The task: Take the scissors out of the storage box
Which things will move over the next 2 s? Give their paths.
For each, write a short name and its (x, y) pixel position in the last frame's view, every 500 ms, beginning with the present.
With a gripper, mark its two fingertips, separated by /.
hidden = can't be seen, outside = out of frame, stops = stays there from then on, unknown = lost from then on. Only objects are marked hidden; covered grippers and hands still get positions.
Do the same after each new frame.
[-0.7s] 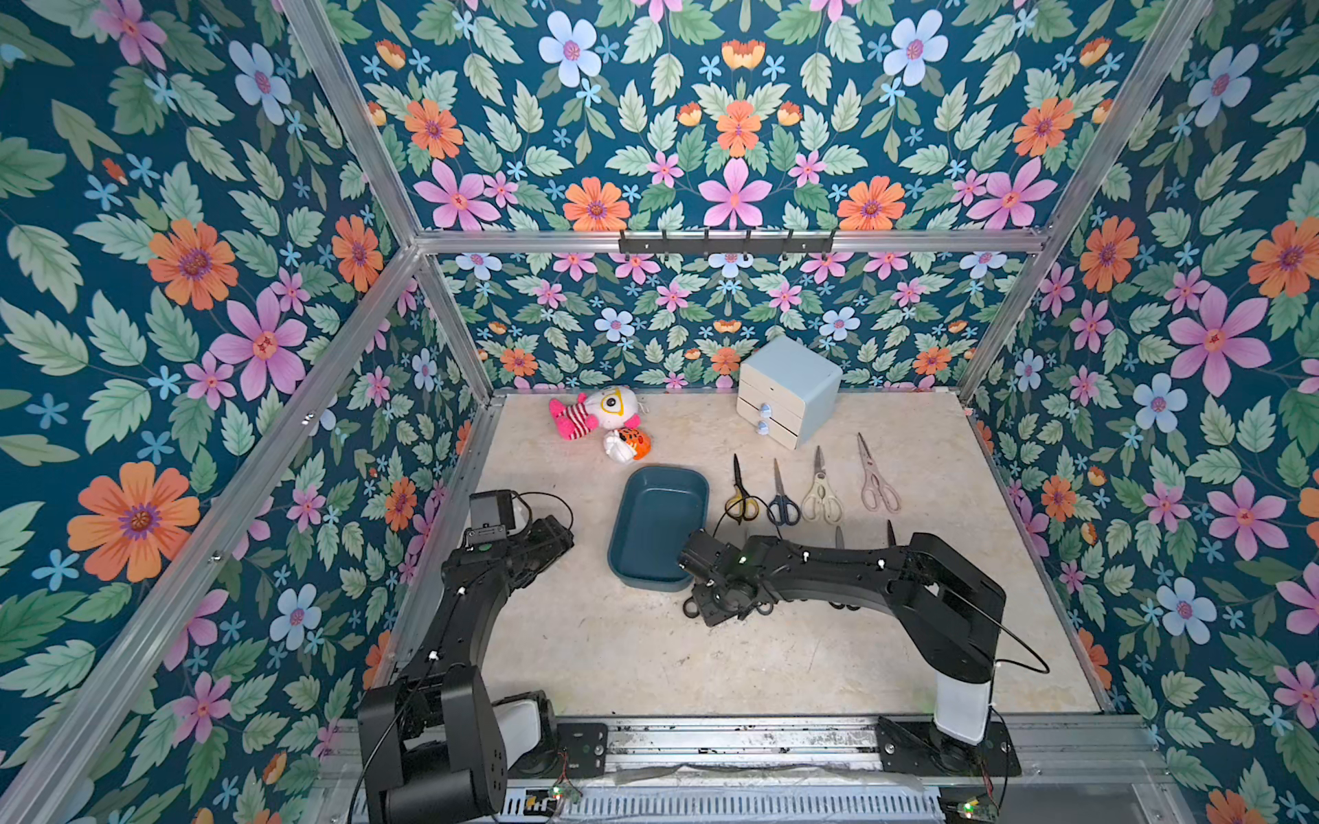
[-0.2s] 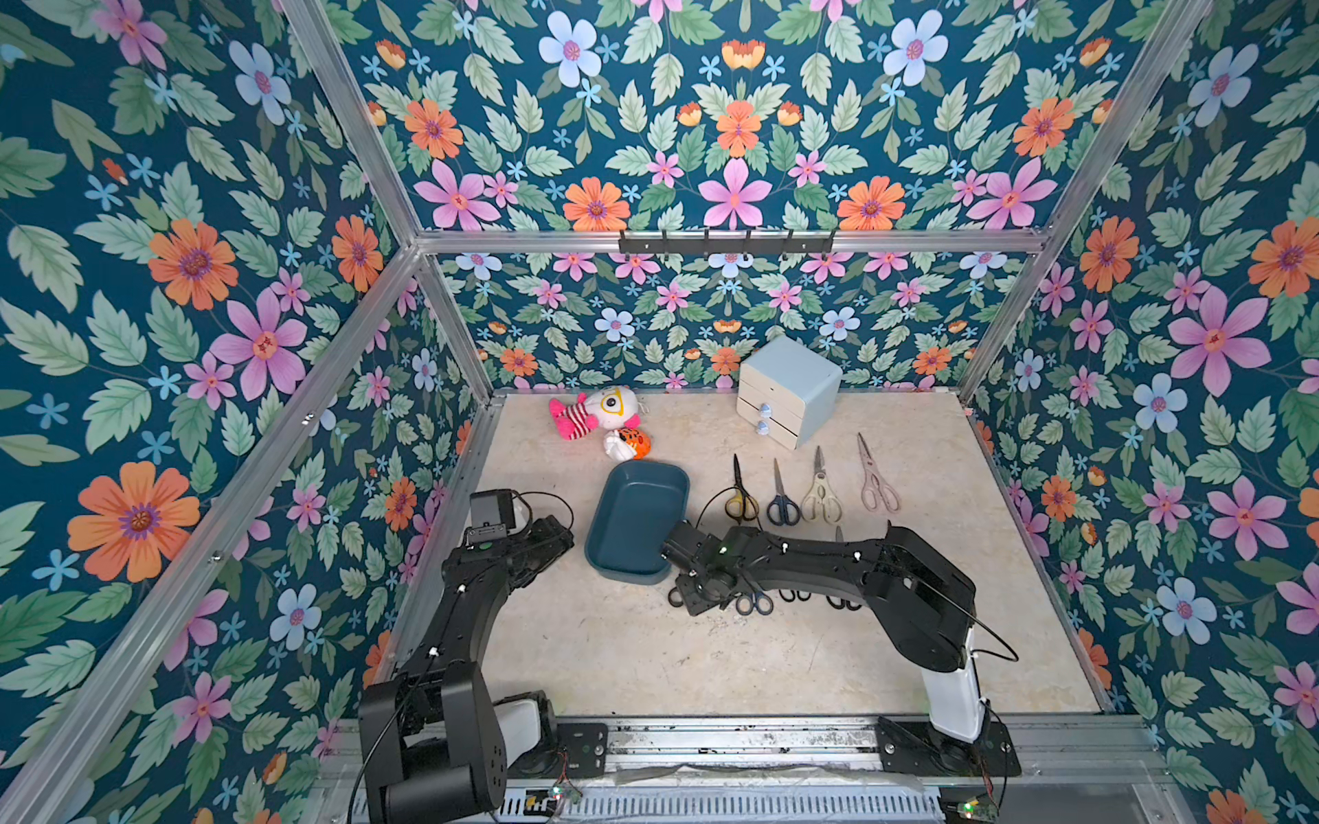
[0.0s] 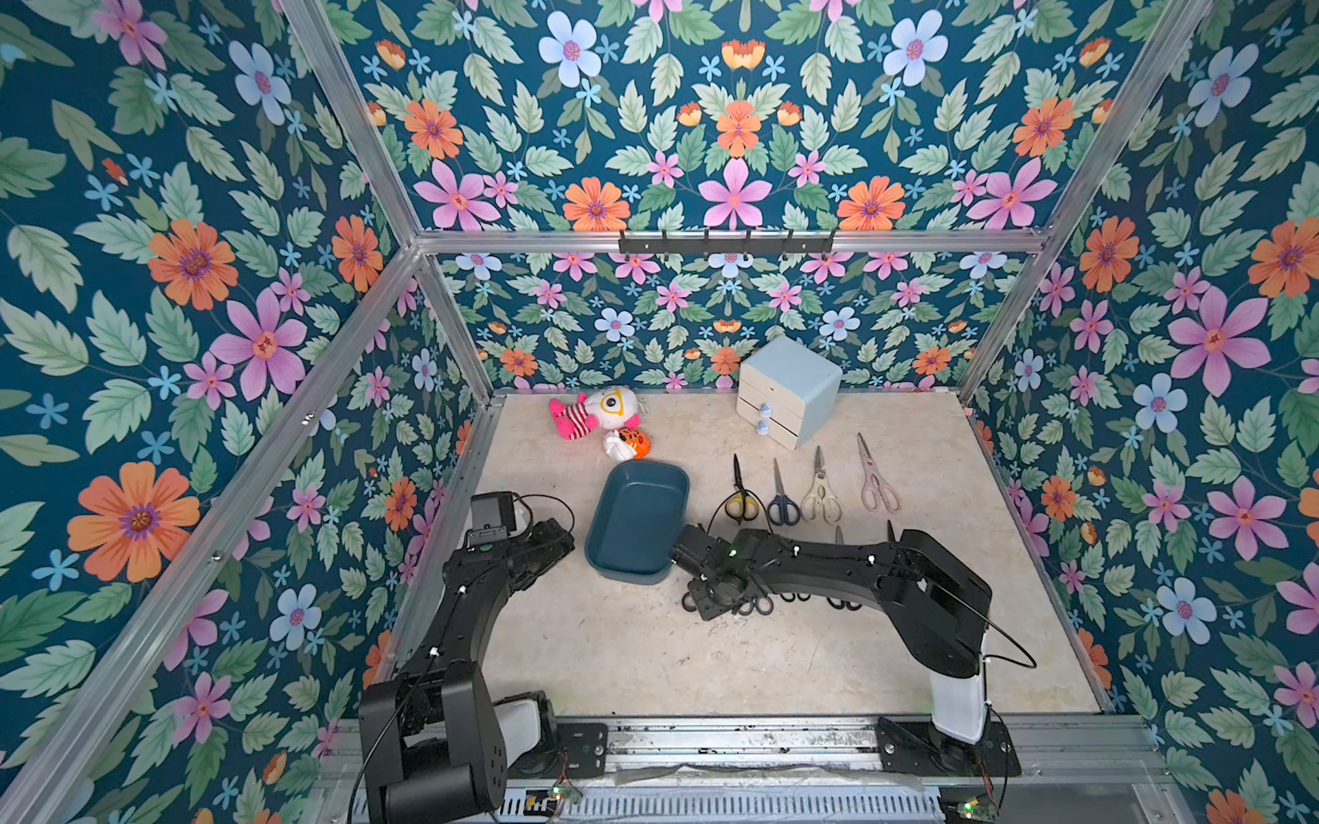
robot's left gripper: (544, 561)/(571, 538) (541, 559)/(569, 537) (526, 534)/(557, 517) (503, 539)/(539, 527) (517, 517)/(566, 507)
robot's right gripper: (714, 599)/(716, 598) (707, 603)/(719, 597) (766, 513)/(790, 514) (900, 520)/(928, 525) (915, 507)/(966, 525)

